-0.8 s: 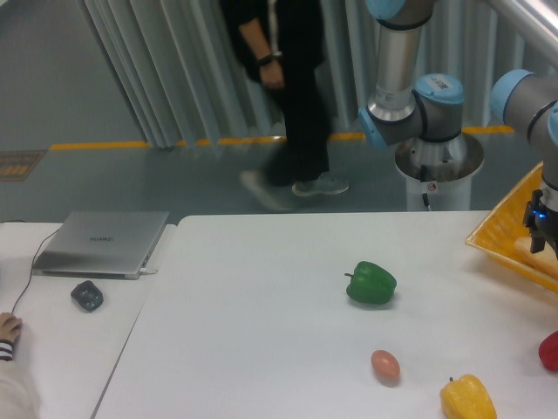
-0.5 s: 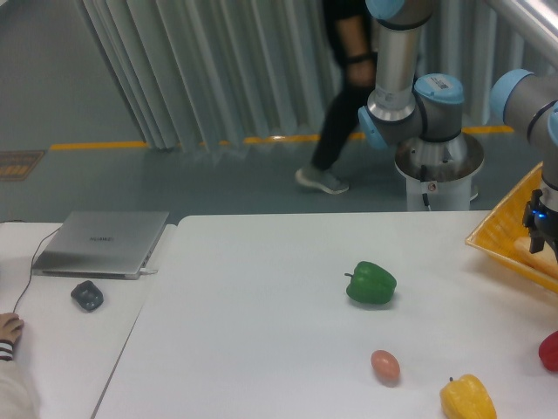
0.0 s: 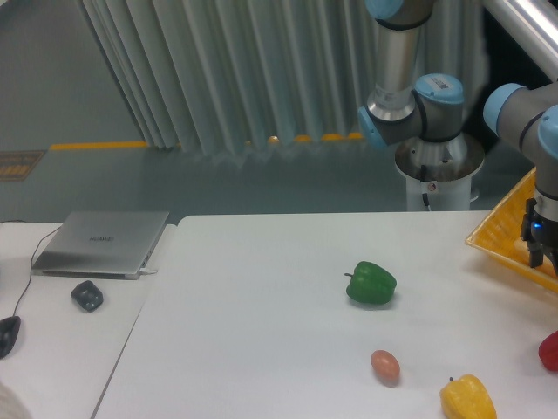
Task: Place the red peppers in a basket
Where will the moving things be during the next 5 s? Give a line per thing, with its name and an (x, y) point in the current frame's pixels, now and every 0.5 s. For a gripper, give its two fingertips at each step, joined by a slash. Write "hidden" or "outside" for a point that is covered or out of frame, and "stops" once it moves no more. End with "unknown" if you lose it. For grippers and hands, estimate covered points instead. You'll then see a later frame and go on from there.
gripper: outside/(535, 268) outside/(553, 288) outside/(551, 309) outside/(554, 318) outside/(554, 323) outside outside/(556, 328) outside outside outside outside

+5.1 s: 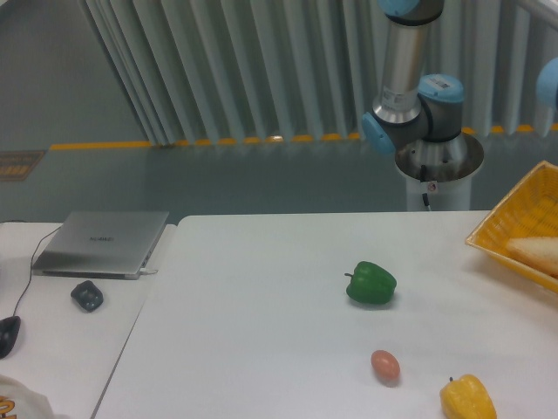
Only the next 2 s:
gripper: outside outside outside/(550, 282) outside/(538, 291) outside/(539, 284)

